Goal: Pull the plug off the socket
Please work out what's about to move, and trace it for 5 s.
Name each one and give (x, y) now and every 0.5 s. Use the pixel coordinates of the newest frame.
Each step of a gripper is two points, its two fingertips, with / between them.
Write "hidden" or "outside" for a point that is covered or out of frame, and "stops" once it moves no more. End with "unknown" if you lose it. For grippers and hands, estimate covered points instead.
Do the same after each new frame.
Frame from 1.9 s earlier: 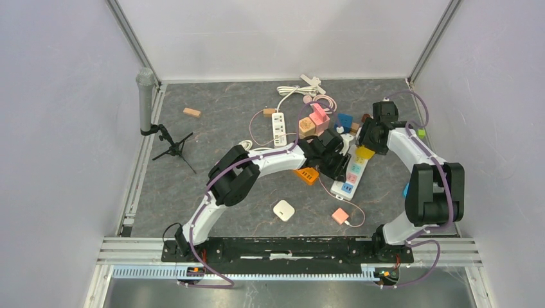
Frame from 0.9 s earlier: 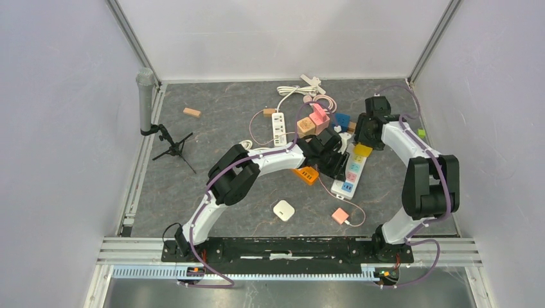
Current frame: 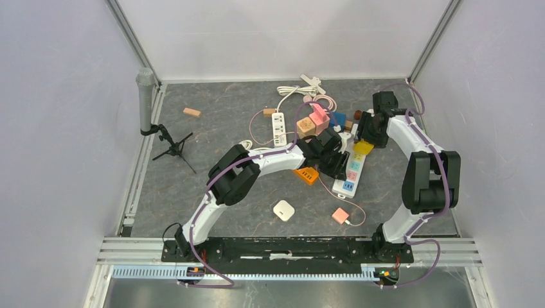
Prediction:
yellow cube plug: (364, 146) (363, 146) (366, 145) (362, 144) (365, 139) (379, 147) (387, 156) (389, 158) (395, 162) (401, 167) (401, 167)
robot's left gripper: (336, 177)/(343, 180) (336, 175)/(343, 179) (337, 176)/(344, 179) (336, 176)/(343, 179) (336, 176)/(344, 180) (330, 173)/(344, 181) (324, 138)/(344, 150) (296, 128)/(319, 140) (292, 126)/(316, 136) (274, 117)/(297, 118) (278, 118)/(300, 117)
robot's right gripper: (356, 141)/(370, 145) (354, 139)/(369, 142) (359, 140)/(373, 145) (355, 139)/(370, 142) (354, 132)/(367, 136) (380, 133)/(395, 138) (382, 149)/(396, 155) (375, 153)/(396, 160) (383, 144)/(407, 151) (336, 125)/(357, 123) (314, 108)/(331, 104)

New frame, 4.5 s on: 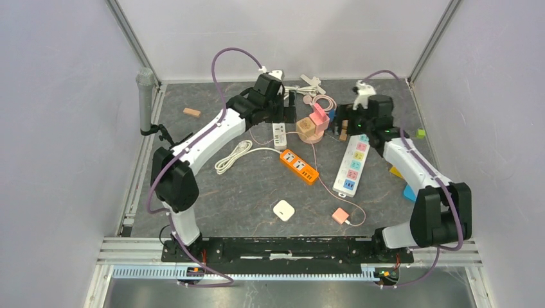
flat pink plug: (318, 111) (318, 111) (317, 109) (318, 109) (320, 111) (321, 110) (326, 103) (334, 106) (332, 134) (328, 155) (327, 162)
robot's left gripper: (273, 117)/(296, 118) (278, 118)/(300, 117) (278, 120)/(298, 118) (292, 127)/(311, 123) (295, 127)/(315, 124) (296, 127)/(314, 124) (296, 127)/(314, 124) (296, 124)/(316, 121) (276, 99)/(298, 97) (244, 86)/(268, 85) (265, 103)/(287, 103)
robot's right gripper: (331, 125)/(351, 122) (314, 107)/(331, 103) (316, 111)/(321, 110) (319, 111)/(321, 110) (320, 111)/(322, 111) (322, 111)/(324, 111) (323, 108)/(325, 108) (338, 86)/(341, 86) (330, 135)/(332, 134) (324, 153)/(331, 152) (324, 137)/(341, 134)

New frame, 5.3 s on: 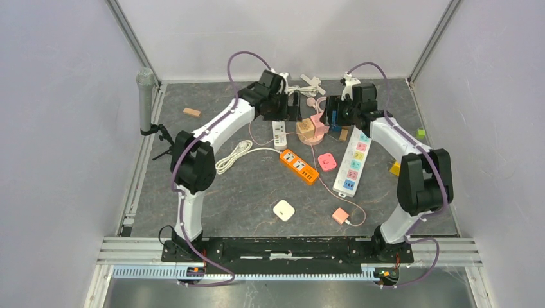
robot's left gripper: (281, 120)/(301, 120) (296, 118)/(311, 130) (299, 125)/(308, 135) (300, 125)/(308, 135) (298, 126)/(307, 135) (298, 127)/(307, 137) (297, 127)/(307, 135) (295, 125)/(305, 133) (293, 125)/(303, 132) (294, 128)/(304, 135) (294, 129)/(304, 137)
robot's right gripper: (322, 119)/(338, 118) (320, 121)/(332, 123) (322, 121)/(328, 122) (323, 122)/(327, 122) (322, 121)/(327, 121) (322, 121)/(326, 120) stops

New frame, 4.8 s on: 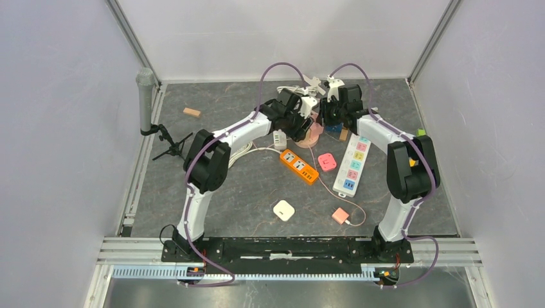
robot's right gripper: (317, 121)/(322, 120) (317, 120)/(322, 119) (317, 123)/(322, 121) (316, 125)/(321, 124) (315, 125)/(320, 123) (314, 127)/(318, 125) (314, 128)/(318, 126) (313, 128)/(318, 126) (314, 129)/(319, 127) (313, 132)/(322, 129) (308, 131)/(323, 129)

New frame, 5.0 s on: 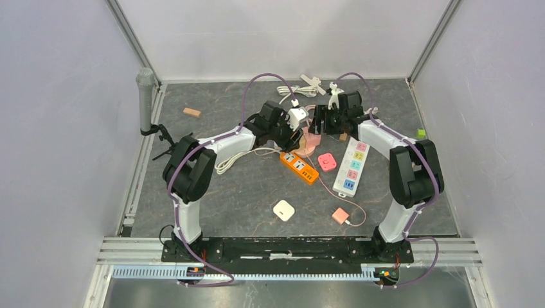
tan cube plug: (297, 140) (296, 140) (292, 140) (290, 138) (291, 136) (292, 138) (295, 138) (295, 137) hidden hidden (250, 123)
robot's left gripper: (291, 136)/(299, 147) (290, 135)/(299, 145) (287, 136)/(295, 145) (284, 133)/(294, 141) (285, 132)/(293, 141) (288, 134)/(294, 145) (290, 134)/(296, 145) (289, 133)/(296, 143) (291, 119)/(298, 130) (270, 102)/(282, 110) (238, 120)/(252, 123)
robot's right gripper: (308, 131)/(322, 130) (311, 137)/(319, 135) (311, 138)/(318, 136) (308, 135)/(315, 133) (307, 132)/(314, 130) (308, 122)/(323, 119) (306, 139)/(317, 137) (307, 140)/(318, 138) (307, 139)/(318, 137) (306, 138)/(319, 136) (305, 127)/(323, 124)

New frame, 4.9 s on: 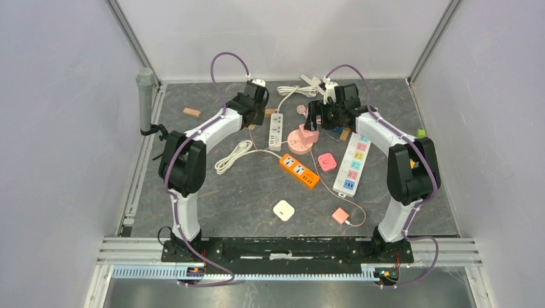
tan cube plug: (253, 122) (230, 129) (226, 122) stops
robot's left gripper: (241, 116)/(256, 118) (221, 124)/(239, 127) (228, 107)/(251, 109) (250, 93)/(272, 95) (283, 128)/(296, 127) (288, 140)/(296, 139) stops

